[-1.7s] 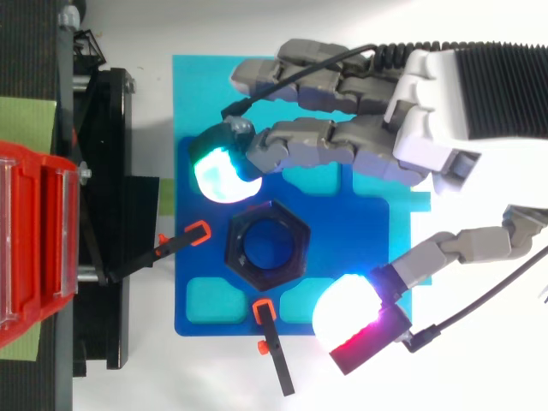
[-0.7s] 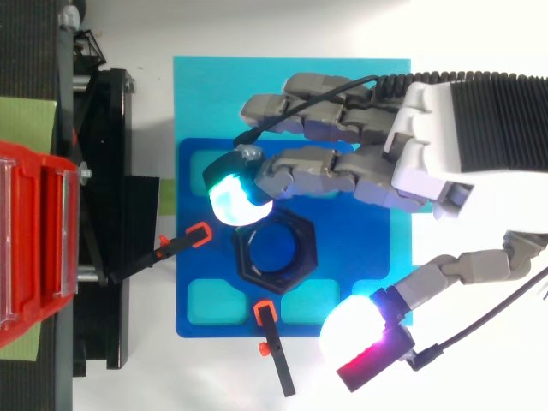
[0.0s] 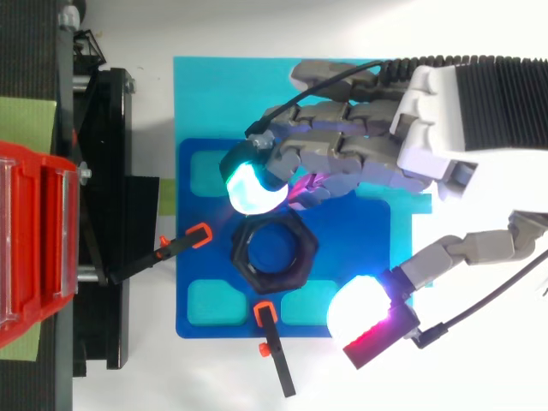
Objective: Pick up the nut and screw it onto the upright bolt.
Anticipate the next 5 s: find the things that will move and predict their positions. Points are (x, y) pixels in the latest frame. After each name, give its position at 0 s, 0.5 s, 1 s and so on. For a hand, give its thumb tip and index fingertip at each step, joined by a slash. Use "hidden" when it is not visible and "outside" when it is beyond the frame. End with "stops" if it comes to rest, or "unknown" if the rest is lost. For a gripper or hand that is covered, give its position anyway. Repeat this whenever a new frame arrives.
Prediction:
five-fingered robot hand with glowing fingertips: (349, 317)/(255, 198) (357, 298)/(304, 212) (361, 296)/(306, 207) (361, 305)/(277, 189) (349, 314)/(244, 190) (325, 321)/(214, 211) (330, 311)/(220, 203) (329, 299)/(219, 193) (320, 302)/(219, 205) (315, 302)/(224, 210) (320, 282)/(251, 199)

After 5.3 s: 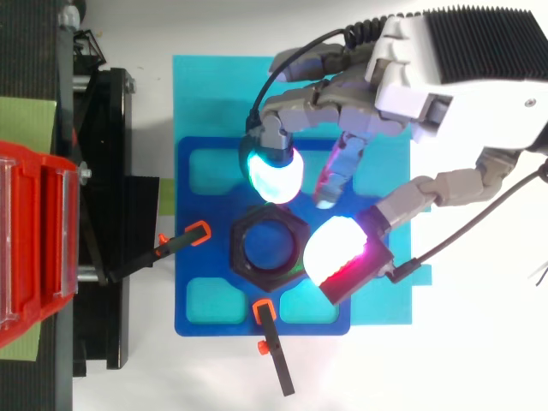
five-fingered robot hand with glowing fingertips: (326, 254)/(278, 186) (328, 235)/(265, 158) (328, 217)/(242, 126) (312, 236)/(191, 126) (294, 284)/(178, 190) (295, 306)/(188, 218) (296, 316)/(197, 231) (296, 326)/(206, 244) (300, 276)/(225, 205) (309, 237)/(260, 184) (312, 219)/(284, 176)

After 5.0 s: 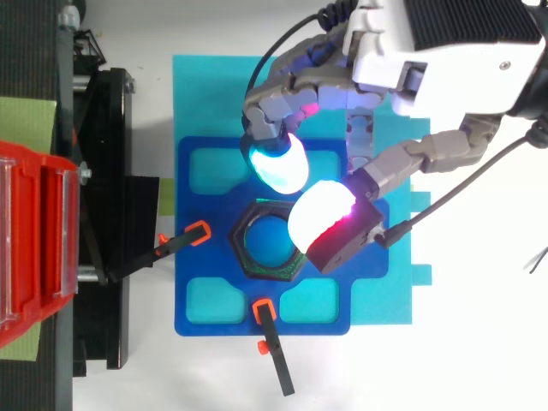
five-fingered robot hand with glowing fingertips: (312, 219)/(284, 176) (312, 173)/(216, 94) (314, 226)/(189, 142) (316, 269)/(196, 186) (315, 288)/(214, 207) (315, 289)/(228, 209) (319, 252)/(251, 186) (323, 224)/(276, 170) (317, 225)/(239, 152) (312, 251)/(218, 164) (311, 287)/(218, 198)

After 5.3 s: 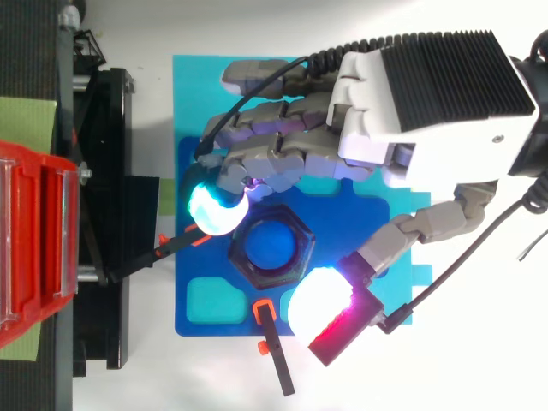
five-fingered robot hand with glowing fingertips: (311, 309)/(218, 218) (318, 294)/(238, 209) (325, 278)/(257, 199) (332, 263)/(277, 190) (330, 270)/(221, 188) (329, 310)/(211, 222) (328, 317)/(213, 230) (330, 306)/(221, 220) (331, 285)/(244, 203) (333, 259)/(277, 185) (340, 247)/(287, 185)

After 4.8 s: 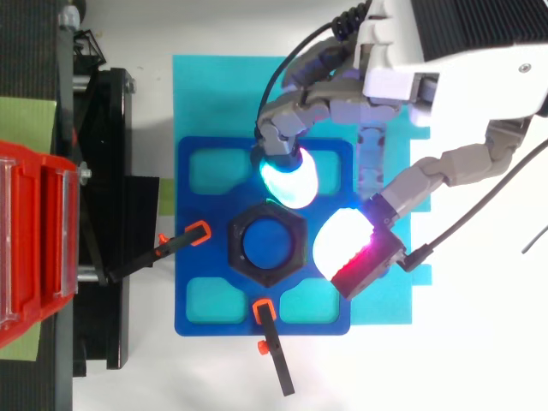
five-fingered robot hand with glowing fingertips: (335, 247)/(292, 191) (347, 247)/(280, 176) (322, 264)/(207, 162) (293, 294)/(179, 196) (296, 309)/(192, 221) (297, 311)/(196, 224) (299, 307)/(211, 225) (307, 282)/(235, 211) (325, 233)/(291, 185) (344, 217)/(298, 166) (328, 240)/(229, 158)

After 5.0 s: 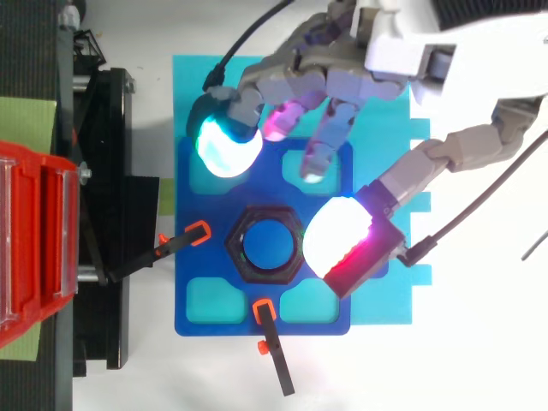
five-fingered robot hand with glowing fingertips: (328, 240)/(229, 158) (321, 267)/(220, 183) (326, 271)/(217, 182) (332, 273)/(214, 181) (337, 278)/(211, 183) (337, 287)/(218, 195) (337, 295)/(224, 207) (339, 286)/(237, 203) (342, 272)/(252, 195) (345, 259)/(272, 193) (364, 242)/(296, 179)

